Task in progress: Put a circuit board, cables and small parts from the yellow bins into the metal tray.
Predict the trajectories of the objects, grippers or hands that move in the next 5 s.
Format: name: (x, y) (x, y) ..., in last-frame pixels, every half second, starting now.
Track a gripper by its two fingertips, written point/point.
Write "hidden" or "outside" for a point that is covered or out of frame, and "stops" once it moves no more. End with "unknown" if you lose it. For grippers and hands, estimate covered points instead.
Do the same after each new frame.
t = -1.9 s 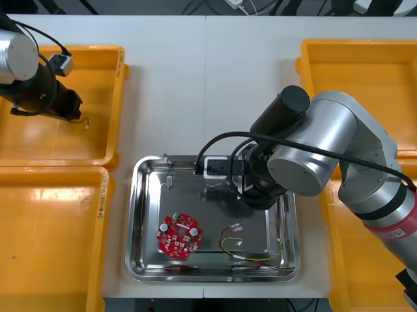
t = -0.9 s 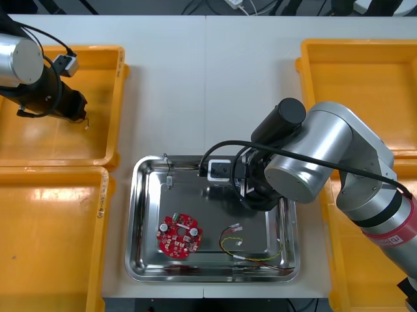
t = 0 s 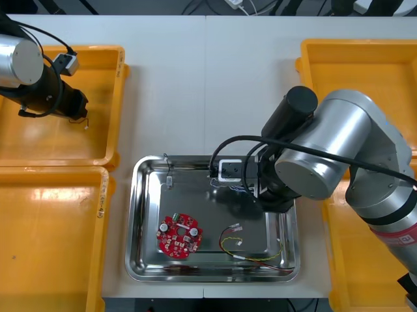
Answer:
small white part with black wire: (77, 118) (78, 119) (79, 121) (78, 123) (67, 121) (65, 114) (89, 111) (134, 126) (169, 160) (182, 182) (187, 187)
robot's left gripper: (85, 114)/(66, 110) (86, 117)/(68, 113) (80, 115)/(76, 114) (79, 120)/(75, 119) (66, 113)/(62, 111) (63, 105)/(58, 103) (87, 92)/(82, 90) (135, 117)/(130, 115) (166, 151)/(161, 151) (173, 173)/(168, 173) (180, 177)/(175, 177)
robot's right gripper: (259, 199)/(260, 176) (267, 166)/(272, 144) (297, 137)/(310, 118) (354, 121)/(375, 110) (385, 128)/(411, 125) (395, 139)/outside (409, 138)/outside (410, 142)/outside stops

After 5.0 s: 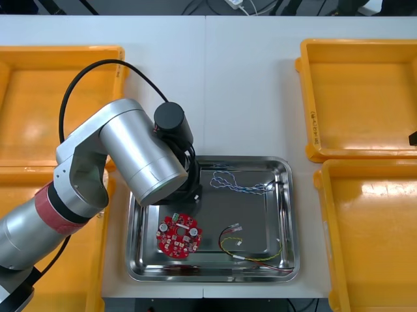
robot's left gripper: (180, 177)/(175, 177) (187, 177)/(173, 176) (191, 178)/(170, 176) (188, 187)/(166, 185) (181, 175)/(158, 174) (164, 160)/(141, 159) (131, 150)/(108, 149) (100, 140)/(76, 137) (63, 121)/(39, 116) (34, 132)/(9, 126) (11, 140)/outside

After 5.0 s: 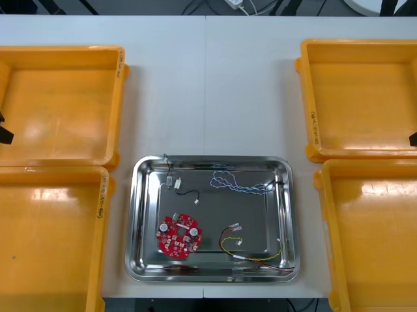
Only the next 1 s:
robot's left gripper: (11, 140)/outside outside outside

